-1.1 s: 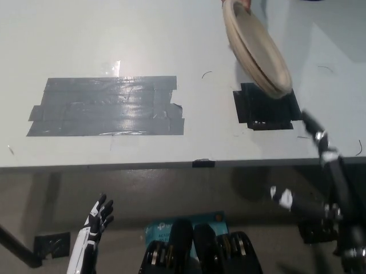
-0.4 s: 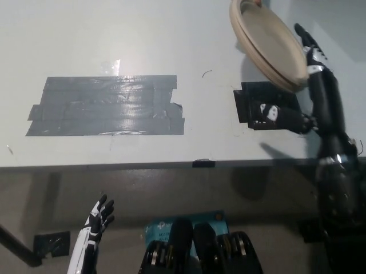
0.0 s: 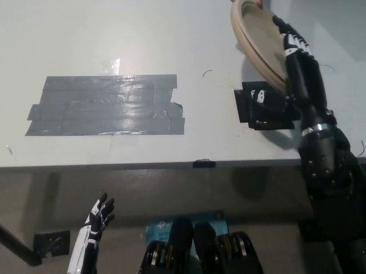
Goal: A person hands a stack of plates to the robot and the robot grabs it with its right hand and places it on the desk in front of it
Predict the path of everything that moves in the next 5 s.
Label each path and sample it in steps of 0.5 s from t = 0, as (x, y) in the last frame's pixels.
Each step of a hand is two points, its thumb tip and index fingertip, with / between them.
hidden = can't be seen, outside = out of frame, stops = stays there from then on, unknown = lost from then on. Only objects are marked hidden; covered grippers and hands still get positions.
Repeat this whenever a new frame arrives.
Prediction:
stack of beige plates: (270, 45) (271, 45) (273, 51) (273, 20) (267, 38) (276, 76) (259, 86) (251, 93) (251, 99) stops
left robot hand: (97, 216)/(106, 193) (97, 215)/(106, 192) (97, 214)/(106, 191) (98, 213)/(106, 189) (98, 211)/(106, 188) (98, 209)/(106, 187) (99, 205)/(107, 182) stops
right robot hand: (252, 93)/(274, 17) (240, 84)/(254, 14) (261, 78)/(263, 51) (268, 38)/(285, 14) (263, 50)/(276, 37) (269, 92)/(269, 80) (248, 108)/(244, 81) (237, 121)/(228, 69) (249, 137)/(240, 77) (260, 156)/(256, 86) (264, 203)/(256, 122)
human hand: (261, 8)/(240, 7) (261, 6)/(239, 7) (256, 15)/(235, 16) outside outside outside outside outside outside outside outside

